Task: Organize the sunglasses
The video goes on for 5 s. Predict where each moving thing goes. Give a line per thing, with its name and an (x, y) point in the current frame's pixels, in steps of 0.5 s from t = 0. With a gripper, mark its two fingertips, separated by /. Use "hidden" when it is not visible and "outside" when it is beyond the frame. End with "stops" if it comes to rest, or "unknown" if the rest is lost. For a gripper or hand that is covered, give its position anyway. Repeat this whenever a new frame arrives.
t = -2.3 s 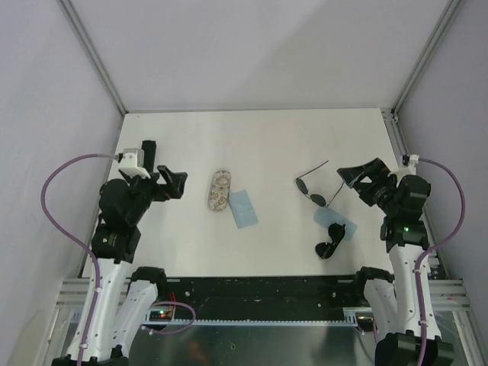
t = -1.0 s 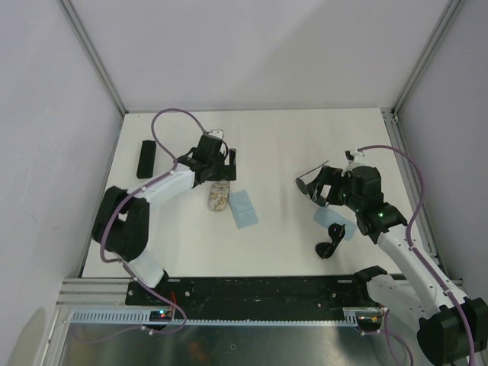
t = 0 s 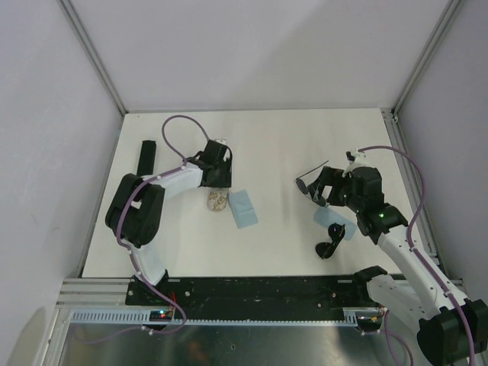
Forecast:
patterned glasses case: (219, 190) (228, 174) (253, 156) (265, 154) (268, 159) (268, 164) (266, 173) (263, 183) (264, 182) (267, 174) (271, 167)
robot's left gripper: (213, 184)/(227, 184) (219, 166)/(232, 163) (254, 150)/(258, 146) (265, 146)/(265, 142) (269, 152)/(269, 148) (269, 157)/(269, 154) (258, 166)/(266, 163) (251, 180)/(263, 178) (249, 170)/(258, 167) (259, 158)/(262, 155) (262, 159)/(263, 156)
robot's right gripper: (309, 187)/(331, 190) (290, 189)/(307, 190) (275, 167)/(280, 168) (270, 167)/(270, 166) (265, 171)/(265, 169) (264, 174)/(267, 174) (265, 181)/(275, 182) (262, 185)/(281, 187) (287, 170)/(300, 173) (290, 169)/(292, 169) (283, 169)/(281, 168)

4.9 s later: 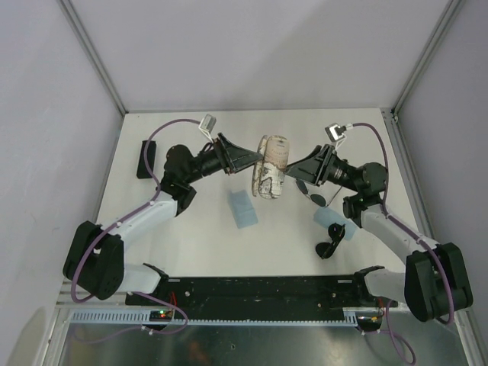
patterned glasses case: (271, 167) (276, 171) (279, 181) (276, 197) (274, 190) (274, 177) (266, 175) stops
light blue cleaning cloth: (242, 209) (242, 209) (242, 209) (242, 209) (242, 209) (242, 209) (242, 209) (239, 215) (236, 217) stops
robot's left gripper: (261, 158)/(263, 156) (264, 161)/(266, 158) (230, 166)/(238, 161) (214, 201)/(229, 195) (215, 205)/(229, 200) (221, 199)/(231, 195) (229, 194)/(229, 194) (221, 209)/(221, 209) (210, 212)/(218, 210) (211, 205)/(218, 203) (211, 203)/(218, 201)
robot's right gripper: (284, 169)/(282, 168) (280, 170)/(280, 170) (276, 178)/(276, 178) (264, 197)/(264, 197) (260, 182)/(260, 182) (263, 170)/(270, 172) (268, 171)/(276, 171) (271, 200)/(278, 199) (262, 211)/(268, 209) (259, 219)/(264, 217) (254, 214)/(258, 213)

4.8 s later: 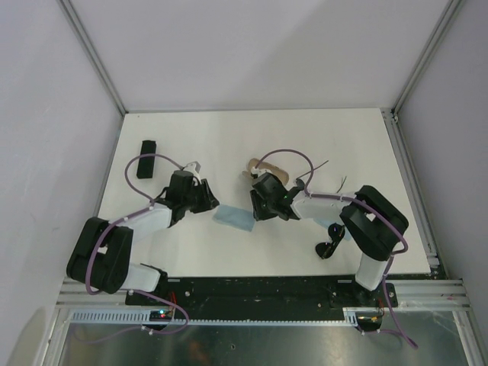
robot's left gripper: (211, 204)/(218, 202) (211, 204)/(218, 202) (214, 204)/(221, 202) (218, 201)/(225, 200) (225, 200)/(230, 199) (226, 203)/(229, 202) (228, 205)/(230, 205) stops

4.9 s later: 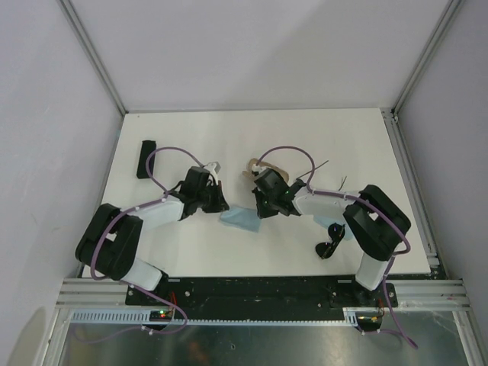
light blue cleaning cloth: (241, 218) (242, 207) (247, 194) (244, 202) (243, 221) stops
robot's left gripper: (228, 207)/(228, 207) (230, 192)/(230, 192) (230, 178)/(230, 178) (225, 196)/(225, 196) (224, 214)/(224, 214) (223, 217)/(223, 217) (222, 219)/(222, 219) (223, 219)/(223, 219) (224, 219)/(224, 219) (226, 216)/(226, 216) (226, 214)/(226, 214)
robot's right gripper: (259, 213)/(259, 213) (263, 200)/(263, 200) (265, 185)/(265, 185) (257, 198)/(257, 198) (259, 220)/(259, 220) (259, 221)/(259, 221) (259, 219)/(259, 219) stops

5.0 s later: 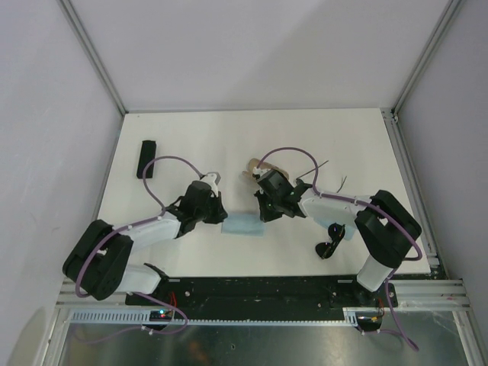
robot's left gripper: (226, 215)/(226, 215) (219, 210)/(232, 211) (215, 222)/(226, 221) (216, 227)/(226, 227) (216, 229)/(225, 228) (221, 228)/(228, 228) (223, 230)/(229, 230) (219, 232)/(224, 232) (225, 230)/(227, 230) (227, 229)/(227, 229) (221, 231)/(227, 231)
robot's right gripper: (262, 218)/(262, 218) (262, 217)/(270, 215) (264, 232)/(271, 229) (260, 236)/(266, 235) (259, 236)/(259, 236) (259, 236)/(259, 236) (259, 236)/(259, 236) (259, 236)/(259, 236) (259, 236)/(259, 236) (260, 235)/(260, 235) (266, 231)/(266, 231)

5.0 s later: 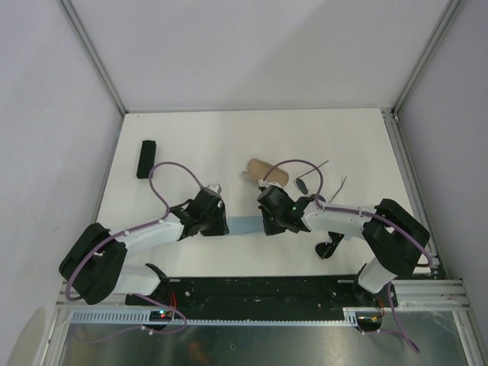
light blue cleaning cloth: (247, 225) (249, 225) (249, 225) (250, 224) (251, 224) (255, 217) (261, 199) (266, 180) (267, 176) stops
robot's left gripper: (220, 232)/(228, 231) (223, 236)/(232, 237) (224, 232)/(231, 233) (229, 231)/(230, 232) (234, 232)/(234, 232) (238, 222)/(238, 222) (243, 195)/(243, 195) (247, 172)/(247, 172) (249, 164)/(249, 164) stops
robot's right gripper: (266, 231)/(266, 231) (267, 232)/(267, 232) (267, 232)/(267, 232) (267, 232)/(267, 232) (267, 230)/(267, 230) (272, 216)/(272, 216) (279, 202)/(279, 202) (283, 182)/(283, 182) (283, 180)/(283, 180) (281, 175)/(281, 175) (278, 179)/(278, 179)

